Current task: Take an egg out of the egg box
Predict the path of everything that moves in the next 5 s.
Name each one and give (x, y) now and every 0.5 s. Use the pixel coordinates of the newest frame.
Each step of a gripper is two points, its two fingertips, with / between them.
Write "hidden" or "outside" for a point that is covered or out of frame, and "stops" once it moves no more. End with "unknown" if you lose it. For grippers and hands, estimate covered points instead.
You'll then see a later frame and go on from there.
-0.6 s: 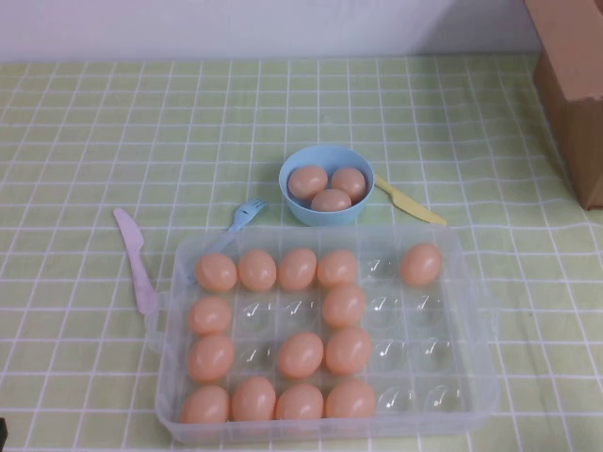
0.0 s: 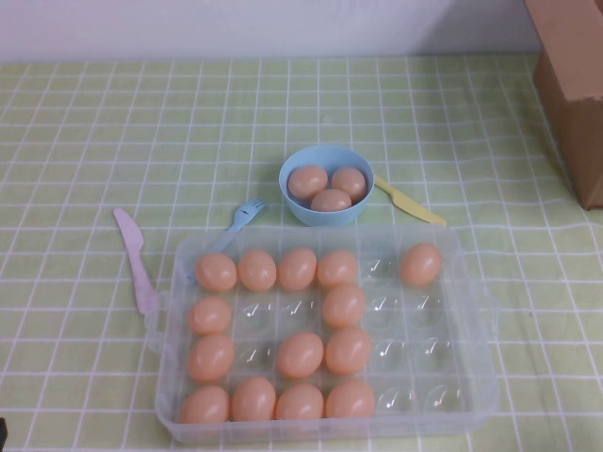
brown egg: (348, 350) (348, 350) (348, 350) (348, 350) (348, 350) (348, 350) (348, 350) (348, 350) (347, 350) (346, 350) (341, 331)
robot's right gripper: outside outside outside outside outside (569, 309)/(569, 309) (461, 320)/(461, 320) (387, 335)/(387, 334) (350, 357)/(367, 313) (343, 364)/(360, 324) (336, 351)/(350, 320)

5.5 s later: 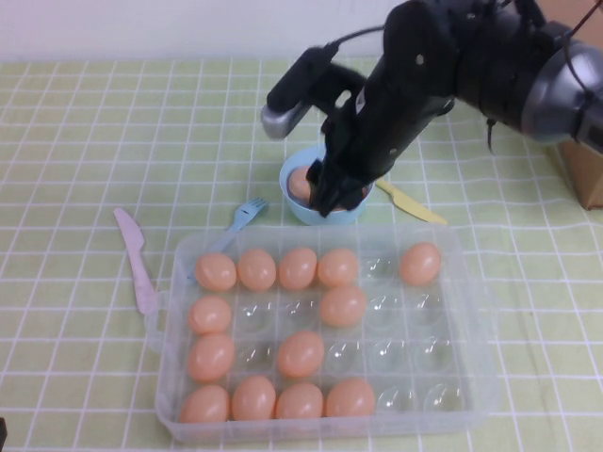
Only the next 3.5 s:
brown egg: (334, 187) (332, 169) stops
robot's right gripper: (320, 205)/(341, 178) (321, 171)/(344, 149) (322, 168)/(351, 143) (328, 120)/(329, 119) (435, 198)/(435, 198) (578, 318)/(578, 318) outside outside

